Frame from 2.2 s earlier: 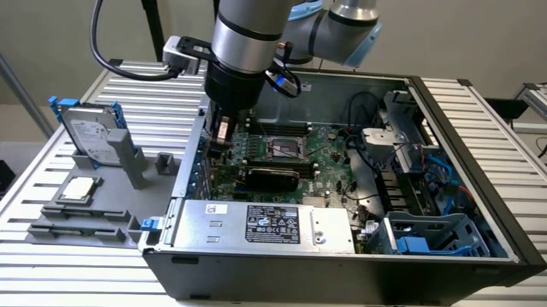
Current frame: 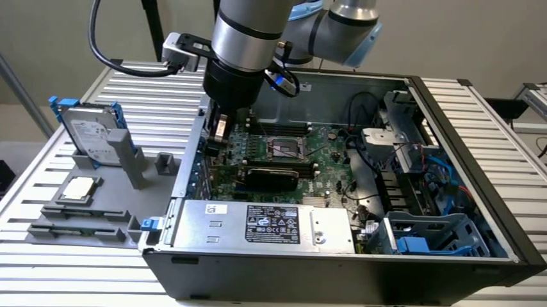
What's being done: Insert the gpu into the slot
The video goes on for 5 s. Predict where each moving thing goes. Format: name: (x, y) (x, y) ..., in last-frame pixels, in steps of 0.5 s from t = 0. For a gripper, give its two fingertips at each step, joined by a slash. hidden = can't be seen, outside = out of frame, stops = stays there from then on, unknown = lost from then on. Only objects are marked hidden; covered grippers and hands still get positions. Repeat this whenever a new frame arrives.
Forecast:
gripper: (213, 152)/(213, 152) (213, 152)/(213, 152) (213, 152)/(213, 152) (213, 152)/(213, 152) (213, 151)/(213, 151) (218, 148)/(217, 149) (223, 148)/(223, 148) (230, 149)/(230, 149) (240, 150)/(240, 150) (249, 150)/(249, 151) (259, 151)/(259, 151)

